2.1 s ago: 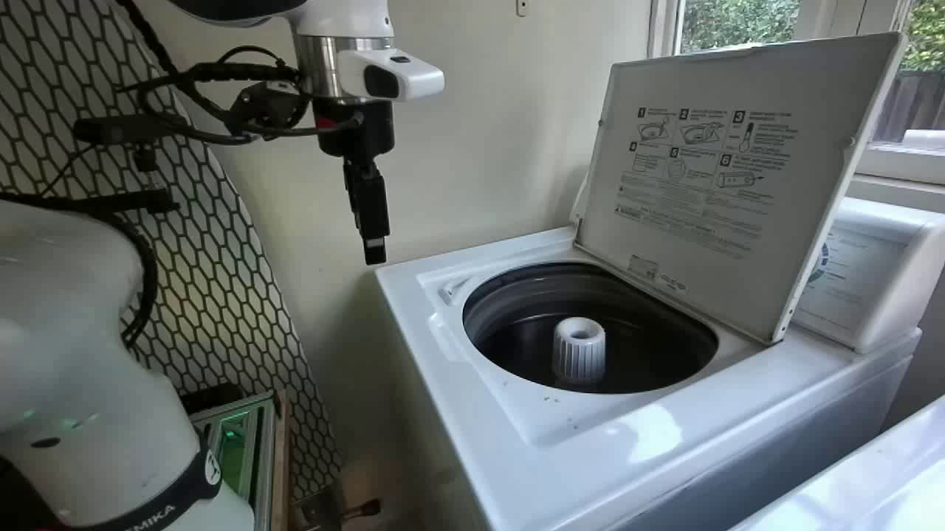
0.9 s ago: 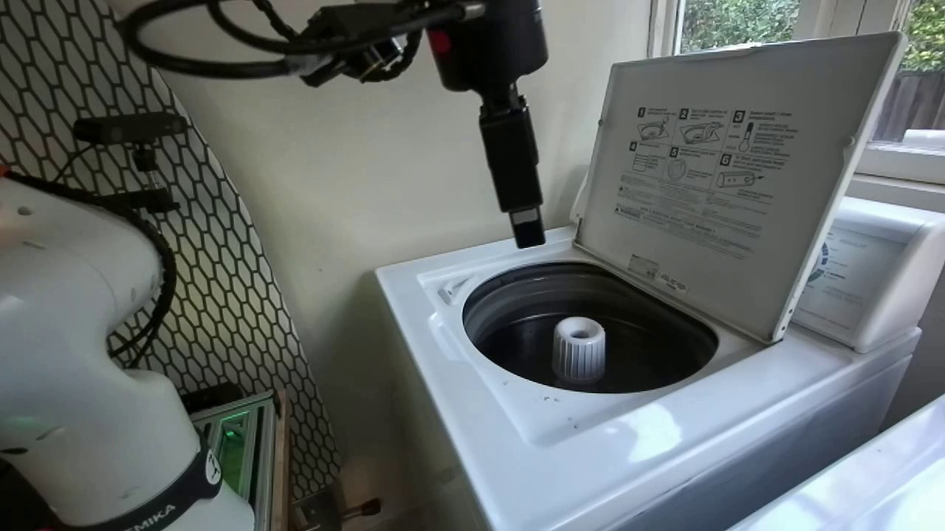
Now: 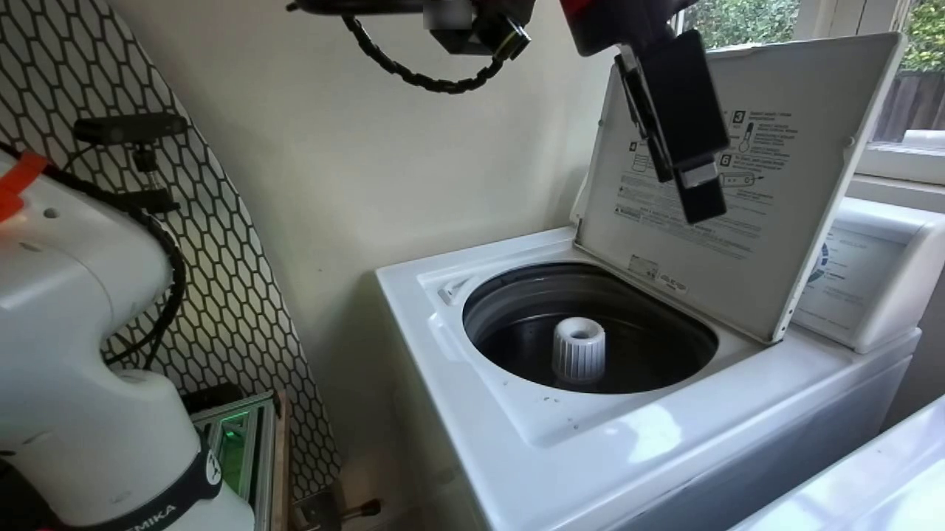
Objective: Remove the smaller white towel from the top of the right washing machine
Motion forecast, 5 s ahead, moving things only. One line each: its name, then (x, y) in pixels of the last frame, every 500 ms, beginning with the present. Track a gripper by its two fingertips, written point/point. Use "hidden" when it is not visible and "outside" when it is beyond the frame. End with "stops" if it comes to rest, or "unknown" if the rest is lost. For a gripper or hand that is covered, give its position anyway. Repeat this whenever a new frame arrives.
gripper: (708, 217)/(674, 181) (867, 202)/(798, 168) outside outside outside outside outside outside outside outside outside

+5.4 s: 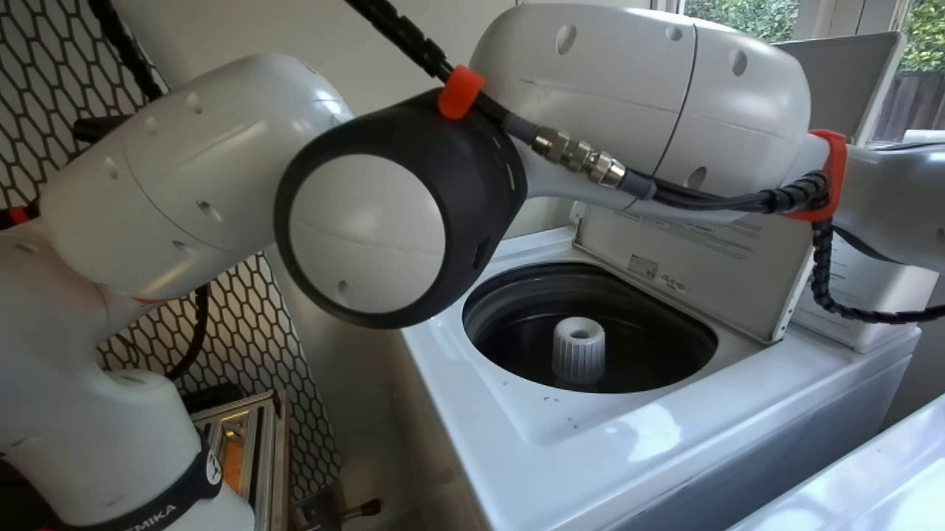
small white towel: hidden hidden hidden hidden hidden hidden hidden hidden (904, 407) (879, 464) (873, 480)

